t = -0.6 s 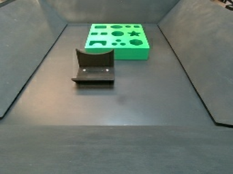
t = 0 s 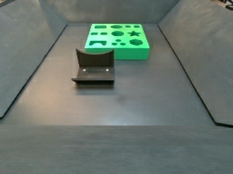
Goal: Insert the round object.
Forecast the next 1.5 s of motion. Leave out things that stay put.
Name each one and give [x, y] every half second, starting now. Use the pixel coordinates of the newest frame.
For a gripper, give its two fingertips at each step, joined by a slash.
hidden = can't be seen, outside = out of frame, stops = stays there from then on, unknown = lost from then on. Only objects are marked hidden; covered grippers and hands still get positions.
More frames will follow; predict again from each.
purple cylinder: hidden [112, 6] [117, 21] [118, 22]
robot gripper: outside [103, 2]/[120, 2] [109, 19]/[125, 19] [111, 20]/[126, 20]

